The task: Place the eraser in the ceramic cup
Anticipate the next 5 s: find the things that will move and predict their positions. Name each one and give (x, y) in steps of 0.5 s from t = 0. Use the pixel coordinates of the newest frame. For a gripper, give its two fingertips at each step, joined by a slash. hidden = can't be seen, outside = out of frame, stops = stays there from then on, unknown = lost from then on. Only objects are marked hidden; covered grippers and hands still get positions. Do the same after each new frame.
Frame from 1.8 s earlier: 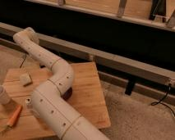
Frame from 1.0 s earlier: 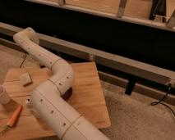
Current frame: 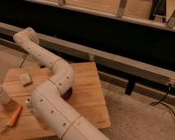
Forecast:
robot's right gripper: (44, 66)/(45, 66) (42, 64)/(43, 64) (36, 58)/(37, 57) (31, 60)/(32, 59) (30, 59)/(31, 58) (30, 59)/(31, 58) (30, 59)/(31, 58) (30, 59)/(31, 58) (30, 59)/(31, 58) (30, 59)/(31, 58) (31, 65)/(32, 65)

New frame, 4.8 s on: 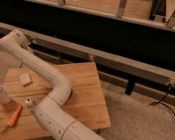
black and white eraser: hidden (27, 69) (22, 71) (13, 69) (10, 72) (9, 77) (7, 77) (9, 77) (7, 79) (4, 82) (1, 84)
robot's right gripper: (31, 62)/(32, 61) (29, 70)/(30, 69) (21, 71)/(22, 70) (14, 69)/(15, 68) (9, 74)/(10, 73) (9, 79)/(10, 79) (7, 78)/(8, 77) (10, 78)/(11, 78) (8, 81)/(9, 80) (1, 83)/(2, 82) outside

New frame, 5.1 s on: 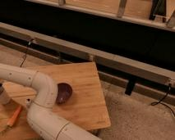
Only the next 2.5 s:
black and white eraser: (0, 84) (1, 88) (1, 89) (1, 90) stops
robot's right gripper: outside outside outside outside/(5, 84) outside/(4, 83) outside/(7, 80)

